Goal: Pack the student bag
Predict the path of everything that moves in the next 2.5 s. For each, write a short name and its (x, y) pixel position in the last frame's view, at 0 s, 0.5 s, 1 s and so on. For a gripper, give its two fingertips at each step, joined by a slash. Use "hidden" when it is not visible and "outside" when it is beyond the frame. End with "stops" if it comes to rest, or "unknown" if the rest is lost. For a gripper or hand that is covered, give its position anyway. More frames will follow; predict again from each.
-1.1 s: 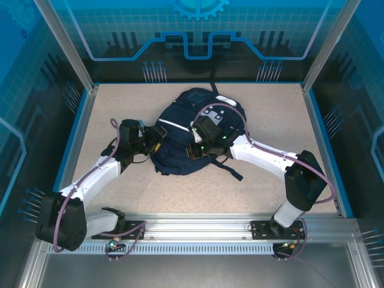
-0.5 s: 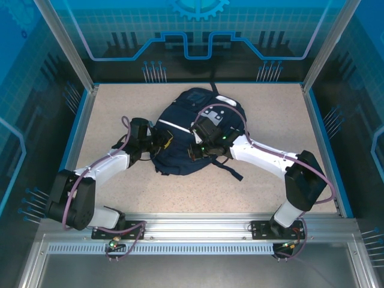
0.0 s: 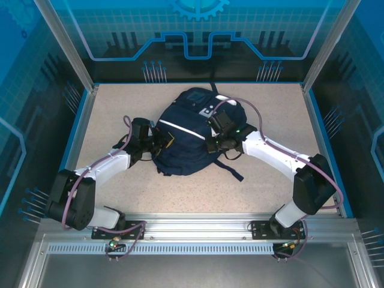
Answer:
robot's left gripper: (172, 139)/(172, 138) (168, 140)/(173, 133) (123, 128)/(141, 117) (101, 153)/(120, 142) (113, 145)/(134, 140) (121, 141)/(141, 139)
robot's right gripper: (211, 145)/(211, 145) (213, 136)/(223, 134) (244, 117)/(269, 117) (271, 129)/(294, 134) (258, 139)/(280, 141) (254, 135)/(275, 135)

